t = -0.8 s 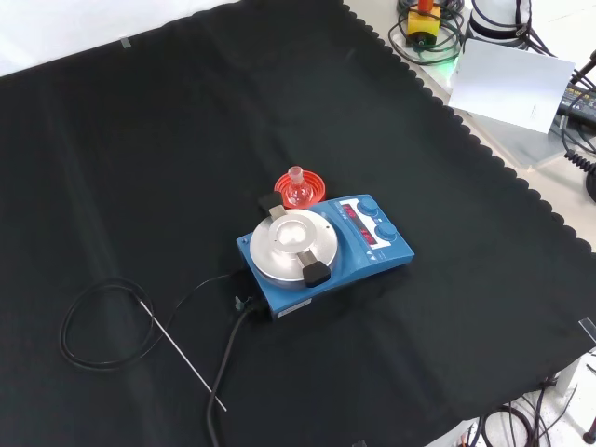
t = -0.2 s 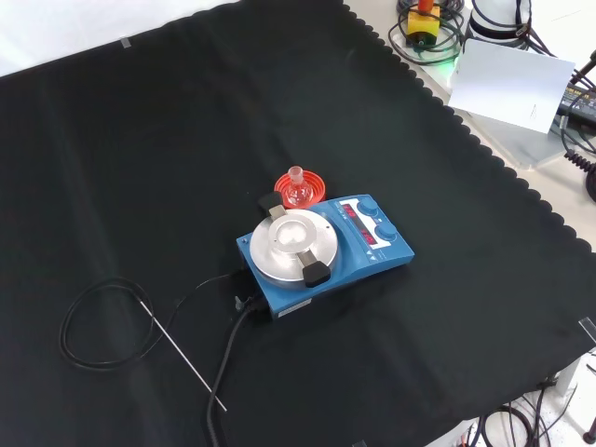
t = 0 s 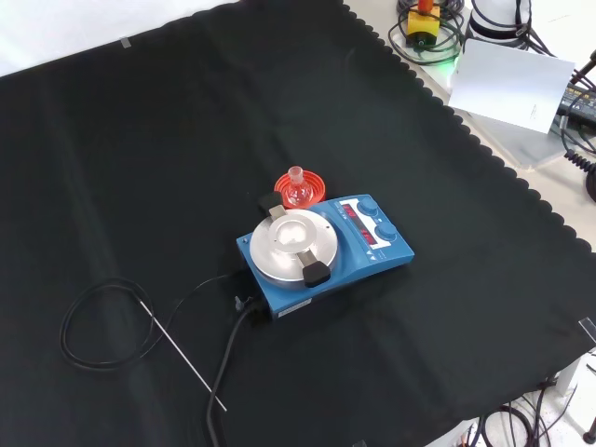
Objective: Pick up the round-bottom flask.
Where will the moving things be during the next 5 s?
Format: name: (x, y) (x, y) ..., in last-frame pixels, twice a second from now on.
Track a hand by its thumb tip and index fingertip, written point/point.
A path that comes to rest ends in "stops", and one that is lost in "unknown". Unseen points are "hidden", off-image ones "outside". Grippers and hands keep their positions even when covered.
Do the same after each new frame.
white five-fingered robot hand: outside outside outside outside (297, 102)/(244, 98) (303, 116)/(249, 113) (307, 137)/(255, 136) (312, 156)/(262, 159) (317, 170)/(269, 175) (315, 176)/(272, 179) (313, 177)/(276, 178)

